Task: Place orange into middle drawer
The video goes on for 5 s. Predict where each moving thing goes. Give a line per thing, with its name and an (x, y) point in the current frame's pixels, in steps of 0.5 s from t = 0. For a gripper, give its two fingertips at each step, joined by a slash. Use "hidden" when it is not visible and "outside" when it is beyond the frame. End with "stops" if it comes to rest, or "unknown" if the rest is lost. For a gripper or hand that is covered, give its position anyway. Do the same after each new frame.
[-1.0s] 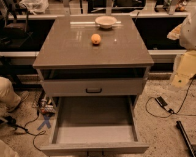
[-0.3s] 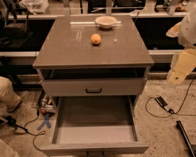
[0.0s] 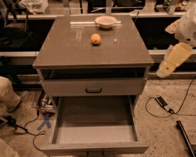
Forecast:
orange: (96, 39) (96, 39) (96, 39) (96, 39) (96, 39) (96, 39) (96, 39) (96, 39) (96, 39) (95, 38) (101, 35)
robot gripper with yellow fingers: (160, 75)/(160, 68) (138, 59)/(139, 53) (119, 49)/(122, 44) (118, 50)/(121, 44) (110, 49)/(113, 44) (100, 48)/(104, 43) (92, 48)/(97, 43) (91, 47)/(97, 40) (91, 43)/(98, 36) (92, 41)/(97, 35) (97, 39)/(102, 32)

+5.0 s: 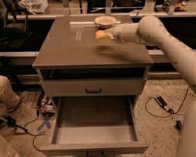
orange: (101, 35) (111, 37) (111, 41) (118, 53) (119, 69) (116, 82) (110, 89) (105, 100) (100, 117) (95, 124) (91, 128)
robot gripper with yellow fingers: (97, 39)/(102, 32) (107, 42)/(113, 33) (107, 45)/(113, 36) (113, 58)/(120, 49) (114, 74)/(120, 64) (111, 87)/(117, 78) (106, 94)/(112, 86) (102, 105)/(107, 96) (98, 121)/(102, 113) (92, 128)/(97, 120) (88, 132)/(92, 124)

